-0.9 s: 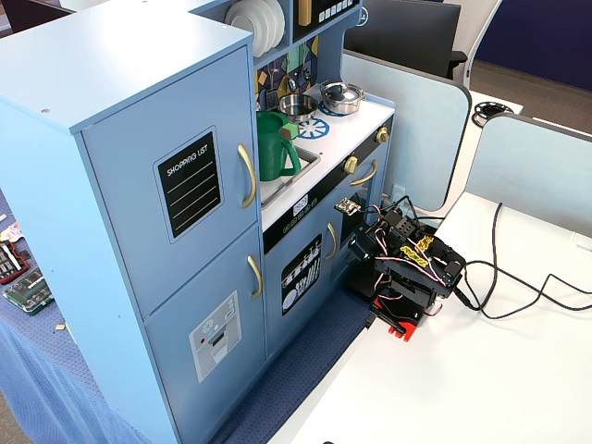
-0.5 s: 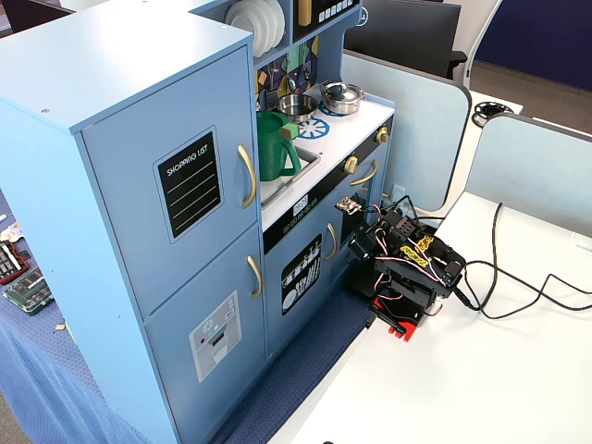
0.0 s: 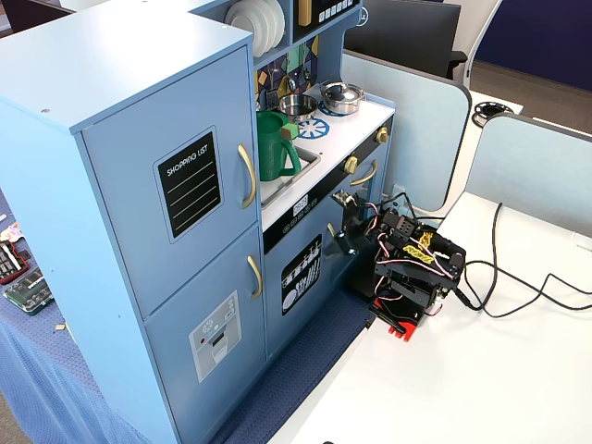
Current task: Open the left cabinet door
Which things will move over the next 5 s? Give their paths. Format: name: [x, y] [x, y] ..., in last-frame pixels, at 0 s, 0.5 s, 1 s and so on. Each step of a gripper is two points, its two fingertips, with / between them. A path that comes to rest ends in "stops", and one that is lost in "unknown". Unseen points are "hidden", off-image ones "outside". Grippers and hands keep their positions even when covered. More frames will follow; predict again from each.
blue cabinet door with shopping list: [182, 176] [182, 176] [182, 176] [188, 179] [196, 184] [201, 188] [205, 191] [208, 195] [218, 209] stops
black robot gripper: [323, 251]/[327, 259] [289, 213]/[290, 227] [265, 185]/[264, 203] [257, 189]/[259, 210] [264, 197]/[268, 218] [290, 192]/[292, 209] [299, 187]/[297, 202] [280, 206]/[281, 223] [293, 236]/[297, 252] [295, 221]/[298, 235] [348, 261]/[353, 266]

